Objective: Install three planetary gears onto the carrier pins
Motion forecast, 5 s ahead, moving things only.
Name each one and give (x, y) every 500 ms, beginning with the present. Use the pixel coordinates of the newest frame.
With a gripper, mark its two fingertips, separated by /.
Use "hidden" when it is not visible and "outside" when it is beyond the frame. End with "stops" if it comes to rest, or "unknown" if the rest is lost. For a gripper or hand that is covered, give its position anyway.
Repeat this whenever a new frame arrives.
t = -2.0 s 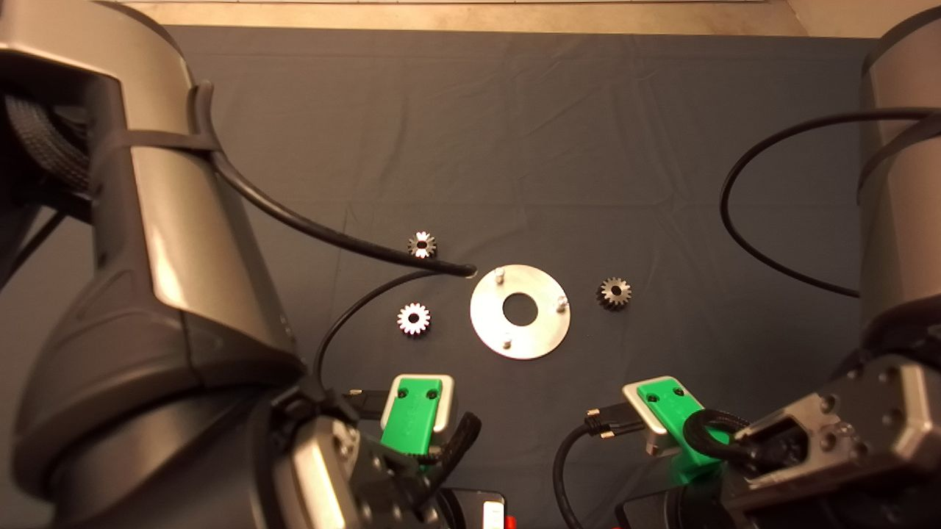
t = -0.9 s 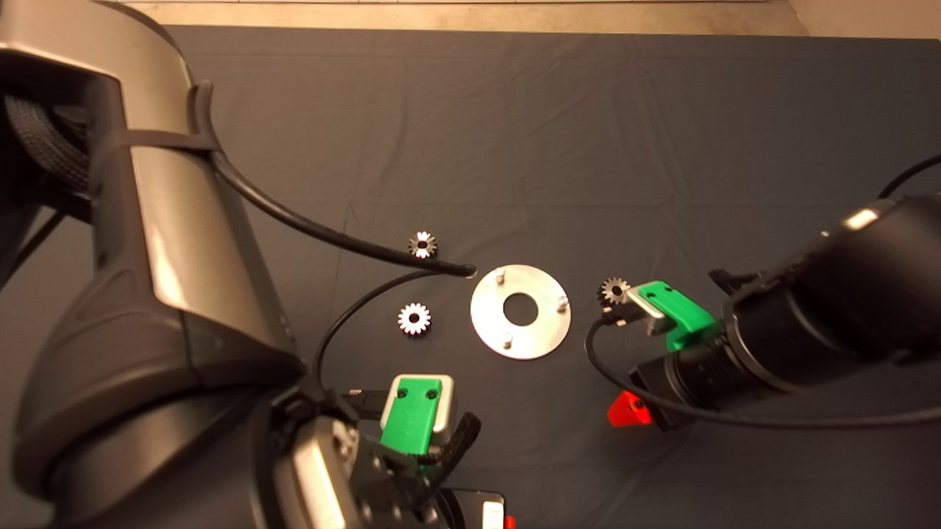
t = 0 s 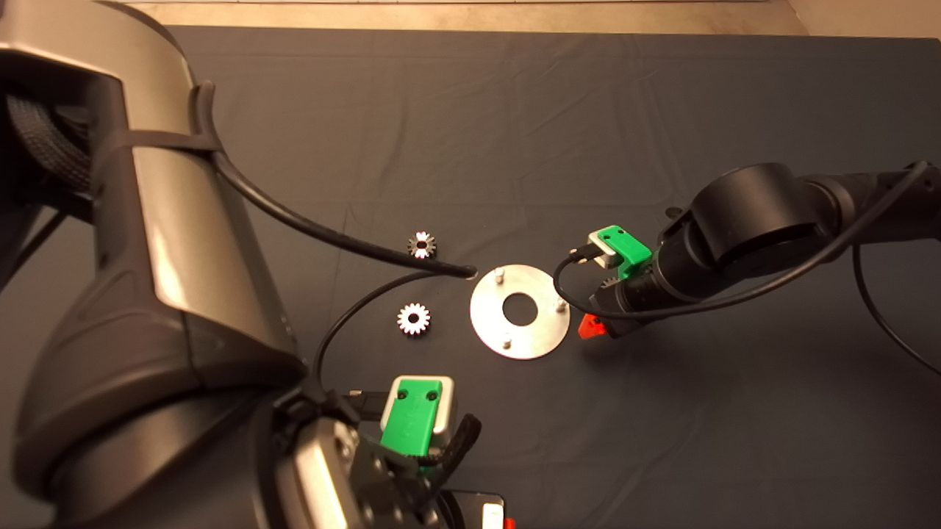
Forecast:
robot's right gripper: (586, 333)/(635, 312) (583, 308)/(630, 288) (587, 294)/(634, 277) (592, 295)/(639, 280) (597, 292)/(646, 281) (597, 292)/(646, 282) (596, 294)/(644, 284) (597, 294)/(639, 286) stops

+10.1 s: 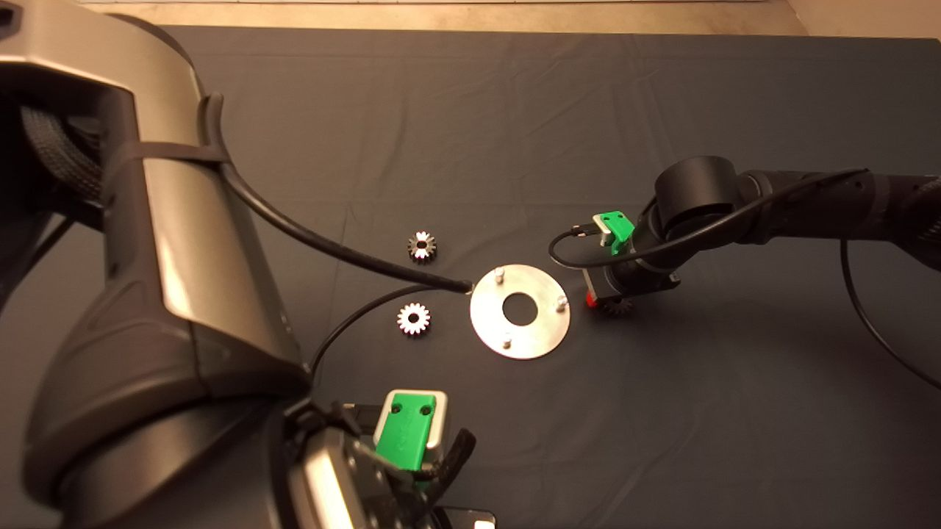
small metal gear: (617, 301) (616, 301) (613, 301) (613, 300) (618, 292) (623, 282) (615, 282) (605, 272) (590, 268) (573, 272) (568, 276)
robot's right gripper: (593, 298)/(623, 293) (595, 296)/(620, 292) (596, 296)/(619, 292) (596, 296)/(619, 292) (605, 280)/(629, 277) (607, 283)/(631, 280) (596, 281)/(620, 279) (587, 271)/(611, 269) (578, 263)/(602, 261) (559, 268)/(583, 265) (555, 271)/(579, 267)

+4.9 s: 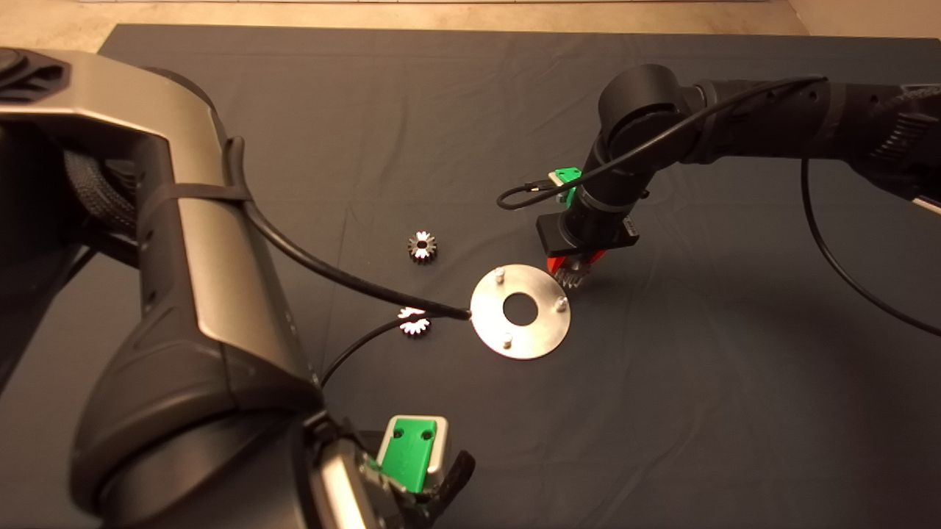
small metal gear: (569, 275) (559, 280) (555, 285) (554, 290) (554, 294) (554, 299) (557, 297) stops
robot's right gripper: (555, 270)/(580, 267) (544, 277)/(568, 272) (540, 280)/(564, 276) (539, 287)/(563, 282) (539, 295)/(563, 290) stops

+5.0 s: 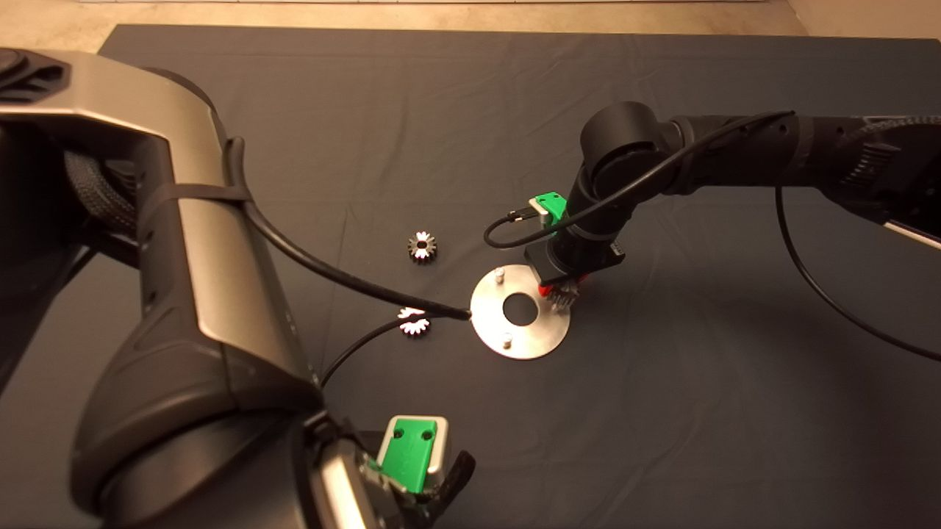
robot's right gripper: (545, 293)/(567, 286) (545, 294)/(567, 287) (545, 297)/(567, 290) (545, 298)/(568, 291) (546, 305)/(569, 298) (546, 305)/(569, 299) (547, 305)/(570, 298) (547, 305)/(570, 298) (548, 310)/(574, 302) (544, 310)/(578, 300) (552, 273)/(595, 259)

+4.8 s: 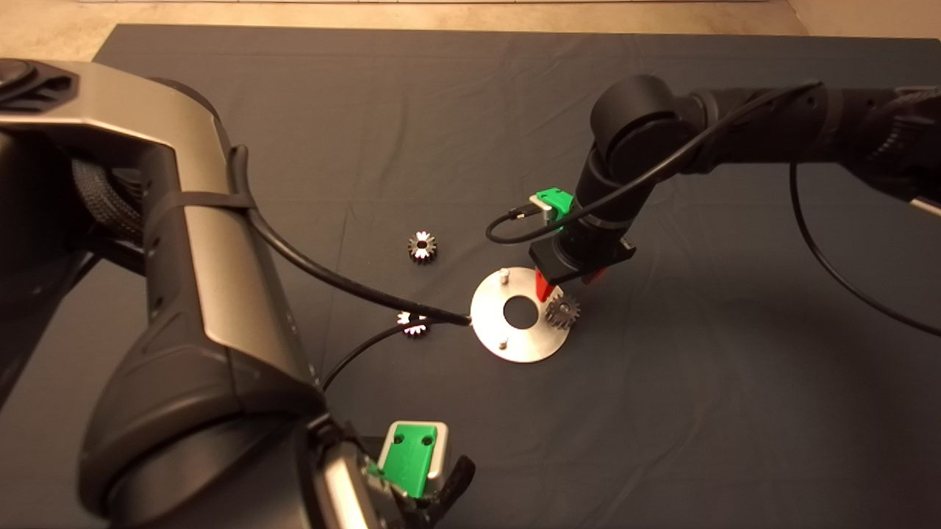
robot's left gripper: outside outside (425, 488)/(515, 502) (438, 400)/(521, 404) (435, 361)/(511, 356) (422, 337)/(489, 331) (408, 326)/(472, 322) (396, 328)/(459, 324) (395, 329)/(457, 329) (387, 319)/(445, 319) (383, 314)/(441, 313)
robot's right gripper: (544, 296)/(582, 283) (607, 268)/(657, 256) (644, 307)/(698, 289) (651, 319)/(708, 298) (662, 319)/(721, 300) (669, 320)/(729, 301) (670, 324)/(729, 305) (670, 327)/(729, 307) (671, 333)/(730, 312) stops

